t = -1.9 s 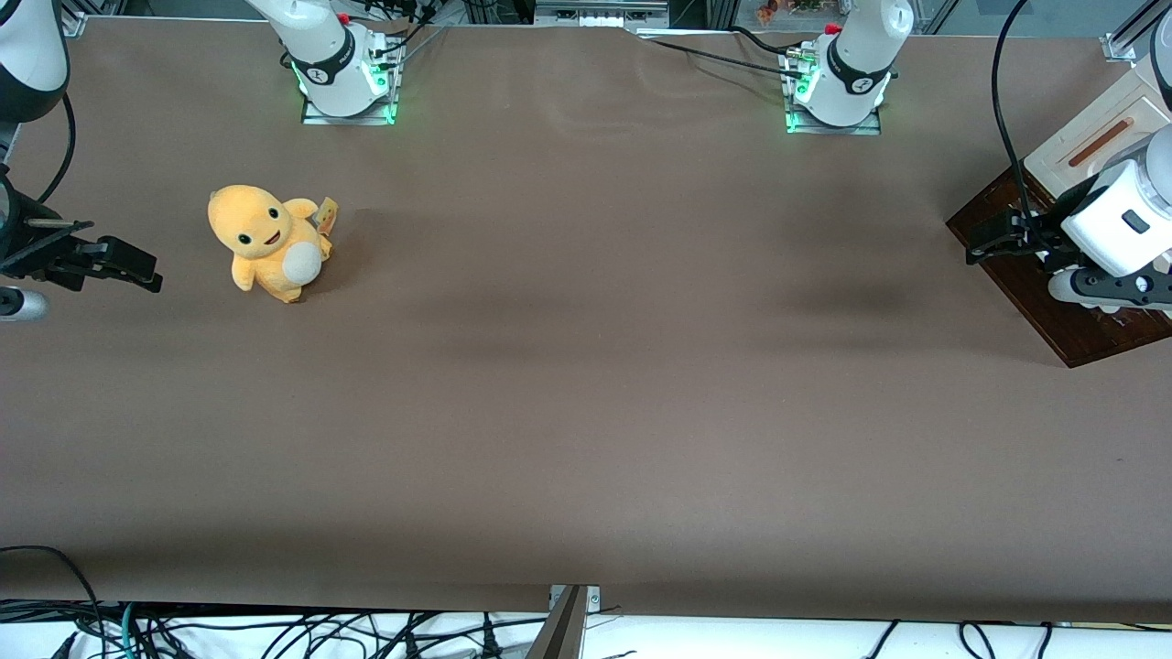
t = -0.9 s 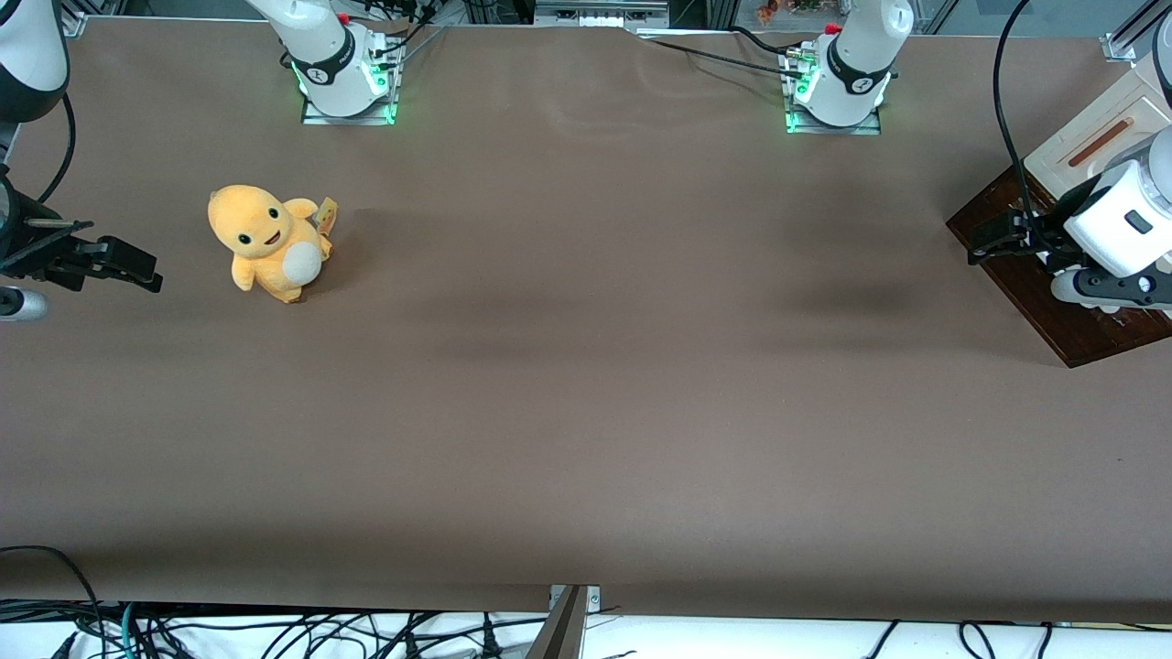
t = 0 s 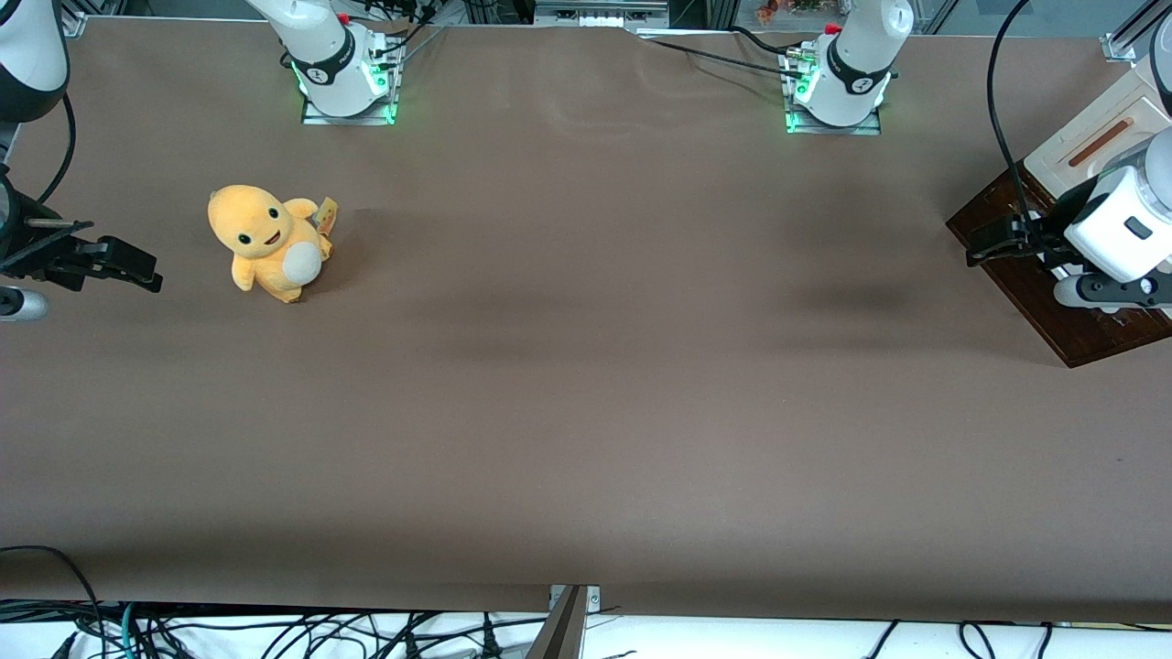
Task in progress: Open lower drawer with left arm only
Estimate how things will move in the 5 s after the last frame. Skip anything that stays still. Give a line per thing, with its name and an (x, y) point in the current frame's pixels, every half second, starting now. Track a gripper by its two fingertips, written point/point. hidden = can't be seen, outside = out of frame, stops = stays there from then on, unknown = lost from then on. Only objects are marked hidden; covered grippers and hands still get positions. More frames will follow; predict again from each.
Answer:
gripper: (969, 259)/(1041, 260) (964, 272)/(1033, 255) (947, 282)/(1012, 260) (965, 283)/(1024, 264) (1000, 283)/(1054, 264) (1022, 286)/(1069, 264) (1036, 283)/(1081, 262) (1051, 277)/(1080, 261) (1067, 269)/(1075, 265) stops

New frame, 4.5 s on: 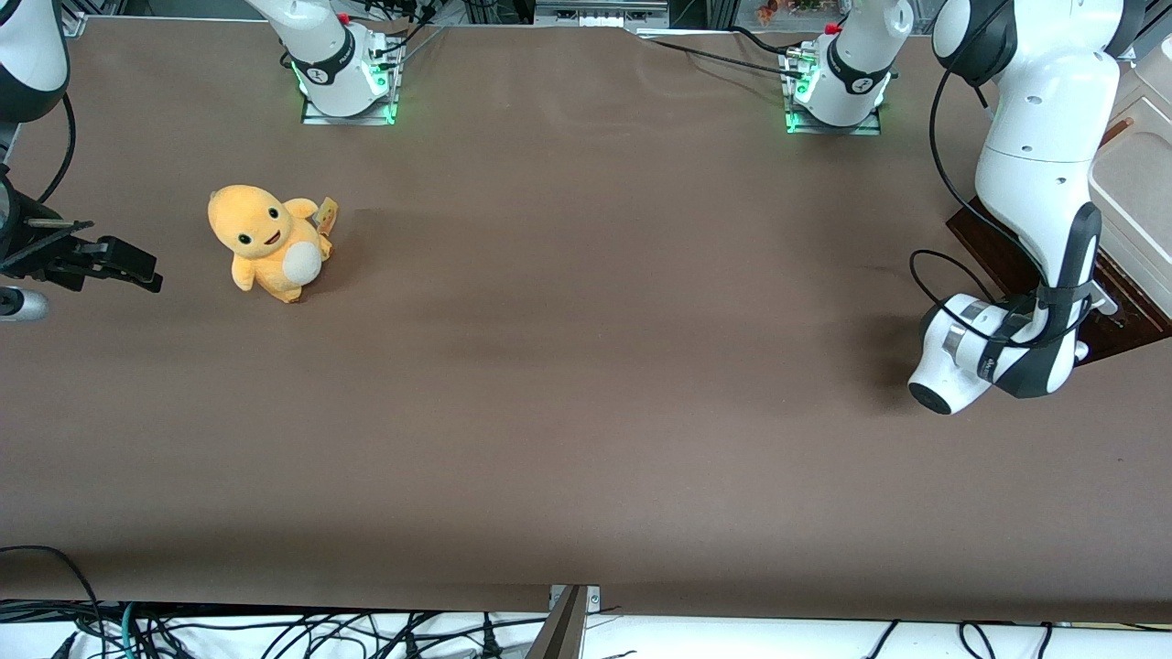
dark wooden lower drawer with white handle: (1112, 243) (1105, 247) (1098, 250) (1091, 254) (1084, 258) (1077, 261) (1075, 263) stops
gripper: (1068, 269)/(1073, 266) (1064, 272)/(1069, 270) (1058, 277)/(1062, 275) (1054, 280)/(1059, 277) (1045, 292)/(1049, 289) (1042, 294)/(1046, 292) (1040, 295)/(1045, 293) (1029, 304)/(1036, 301) (997, 330)/(1036, 309) (952, 348)/(998, 317) (910, 369)/(956, 330)

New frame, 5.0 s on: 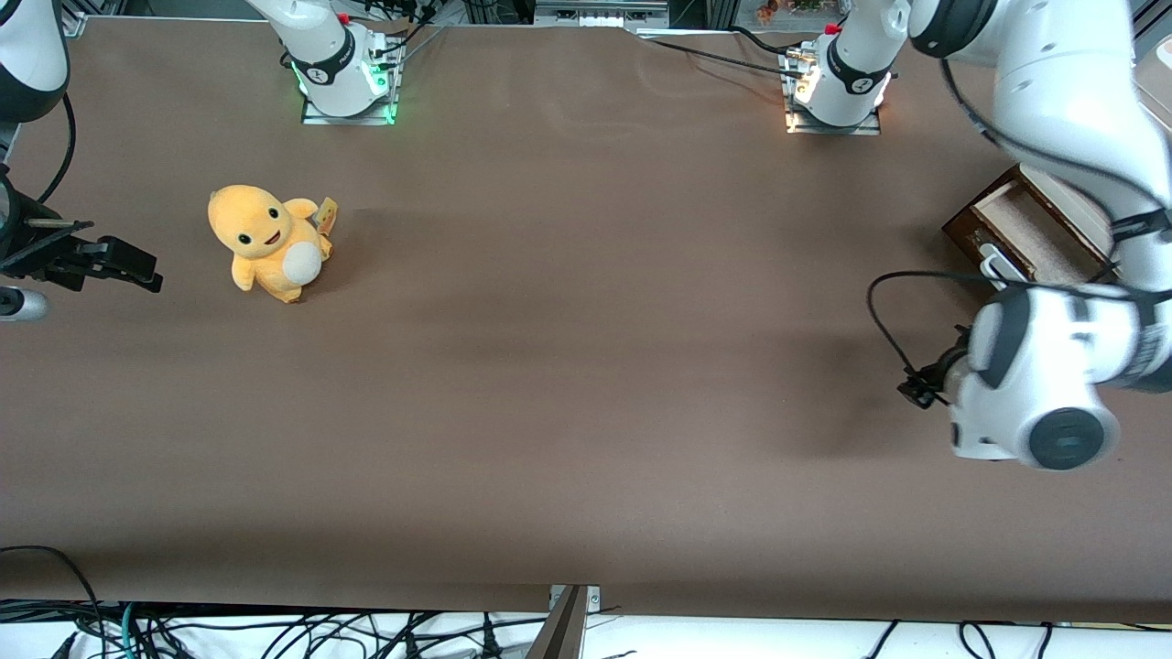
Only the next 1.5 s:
gripper: (910, 370)/(957, 330) (981, 353)/(1038, 325) (1030, 271)/(1098, 264) (1007, 260)/(1078, 258)

